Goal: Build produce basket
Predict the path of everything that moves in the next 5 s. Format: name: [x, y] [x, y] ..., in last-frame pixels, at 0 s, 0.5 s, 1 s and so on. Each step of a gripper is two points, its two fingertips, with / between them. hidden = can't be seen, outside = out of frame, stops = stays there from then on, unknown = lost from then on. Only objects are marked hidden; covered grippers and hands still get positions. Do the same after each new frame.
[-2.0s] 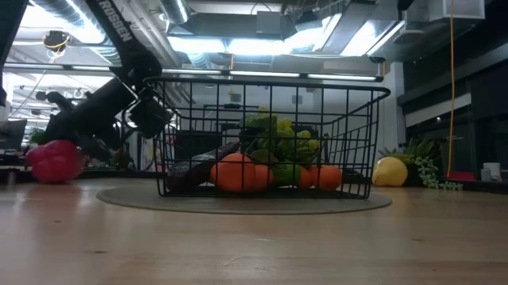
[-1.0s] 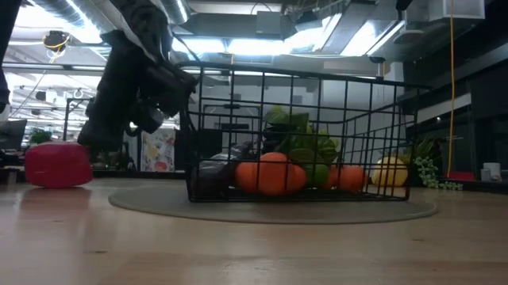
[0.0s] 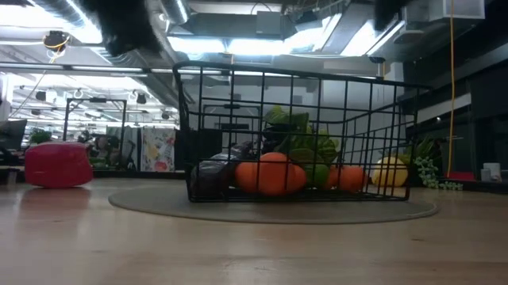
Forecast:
red bell pepper: [58, 165] [58, 165] [58, 165] [58, 165] [58, 165] [58, 165] [58, 165] [57, 165] [49, 164] [50, 155] [112, 108]
black wire basket: [301, 135] [300, 135] [282, 139] [271, 143] stops
round gray mat: [274, 203] [272, 203] [257, 198] stops
dark purple eggplant: [222, 170] [222, 170] [213, 170] stops
robot's left gripper: [161, 54]/[161, 54] [202, 23]/[202, 23] [205, 115]/[205, 115] [199, 108]/[199, 108] [115, 59]/[115, 59] [119, 95]/[118, 95] [110, 127]/[109, 126] [103, 156]/[103, 155] [99, 162]/[99, 161] [90, 170]/[89, 171] [93, 167]/[93, 167]
robot's right gripper: [394, 19]/[376, 39] [417, 102]/[388, 114] [364, 109]/[349, 118] [349, 109]/[337, 117] [486, 93]/[445, 117] outside/[497, 119] outside/[488, 121] stops

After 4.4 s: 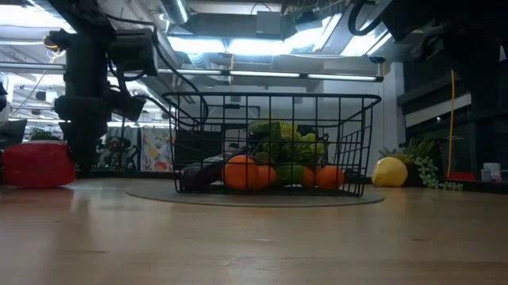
red bell pepper: [37, 164] [99, 118] [161, 71] [212, 45] [216, 100] [220, 143] [220, 143] [220, 143] [220, 143] [220, 143] hidden
green pear: hidden hidden hidden hidden hidden hidden hidden hidden [2, 158] [33, 162] [211, 165]
robot's left gripper: [90, 170]/[88, 170] [90, 170]/[90, 170] [152, 96]/[152, 96] [213, 27]/[214, 27] [218, 43]/[224, 38] [73, 42]/[71, 26] outside outside [16, 73]/[13, 48] outside [116, 119]/[117, 90]
robot's right gripper: outside/[486, 121] outside/[486, 121] outside/[486, 121] outside/[485, 122] outside/[485, 122] outside/[477, 123] outside/[482, 122] outside outside stops

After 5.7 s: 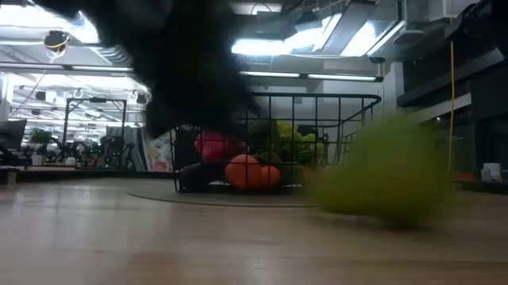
robot's left gripper: [242, 144]/[254, 125] [154, 97]/[159, 93] [134, 74]/[138, 74] [77, 56]/[79, 57] [81, 51]/[84, 52] stops
robot's right gripper: outside outside outside outside outside outside outside outside outside outside [309, 26]/[309, 26]

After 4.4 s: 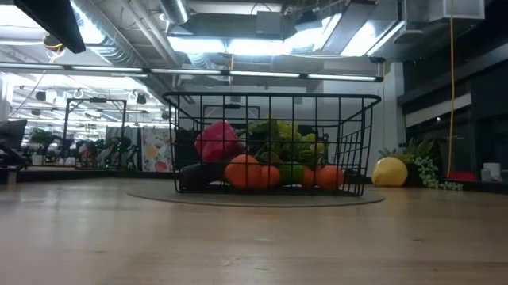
yellow pear: [389, 173] [389, 173] [389, 173] [389, 173] [389, 173] [389, 173] [389, 173] [390, 173] [398, 172] [405, 172] [429, 173]
robot's left gripper: [81, 52]/[84, 53] [82, 52]/[84, 52] [81, 52]/[84, 52] [81, 52]/[84, 52] [82, 52]/[84, 52] [83, 52]/[86, 53] [88, 56]/[92, 57] [89, 55]/[93, 56] [95, 58]/[100, 60] stops
robot's right gripper: outside [339, 29]/[339, 29] [285, 57]/[285, 57] [280, 74]/[278, 78] [316, 74]/[311, 74] [338, 34]/[338, 35] [348, 61]/[352, 59] [357, 144]/[365, 142] [369, 163]/[378, 159] [372, 180]/[383, 179] [364, 174]/[372, 177]

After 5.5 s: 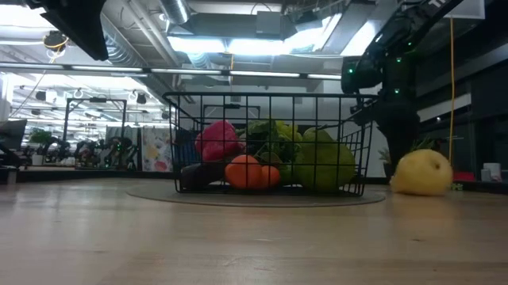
black wire basket: [271, 143] [266, 143] [260, 143] stops
round gray mat: [256, 194] [250, 194] [245, 194] stops
green pear: [323, 162] [318, 162] [314, 162] stops
yellow pear: [422, 173] [419, 173] [433, 173] [447, 173] [442, 173] [434, 173] [433, 173] [445, 173] [455, 174] [450, 175] [437, 174]
dark purple eggplant: [210, 173] [204, 173] [199, 173] stops
robot's right gripper: [391, 175]/[394, 176] [372, 174]/[383, 176] [385, 188]/[393, 187] [400, 196]/[407, 193] [399, 195]/[406, 191] [402, 194]/[400, 188] [388, 165]/[392, 164] [422, 164]/[420, 160] [482, 184]/[477, 177] [479, 177]/[477, 166] [423, 160]/[422, 153]

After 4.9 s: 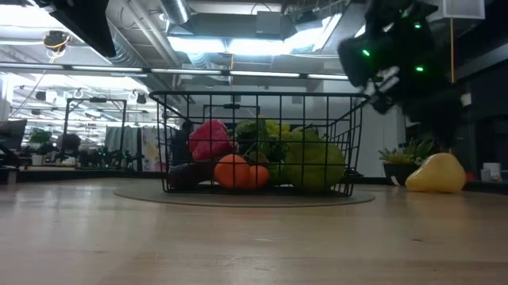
yellow pear: [437, 174] [437, 174] [437, 174] [437, 174] [438, 174] [405, 145] [352, 96] [299, 45] [276, 18] [277, 19] [275, 25]
robot's left gripper: [108, 55]/[113, 57] [109, 55]/[113, 57] [109, 55]/[113, 57] [111, 57]/[116, 59] [108, 58]/[114, 60] [108, 59]/[113, 61] [108, 59]/[114, 61] [109, 59]/[114, 60] [127, 33]/[131, 34] [117, 56]/[117, 56] [122, 50]/[122, 50]
robot's right gripper: [452, 158]/[451, 149] [385, 170]/[389, 167] [390, 185]/[392, 183] [395, 201]/[395, 197] [401, 201]/[401, 201] [392, 162]/[392, 162] [338, 82]/[338, 82] [266, 3]/[266, 3] outside outside outside

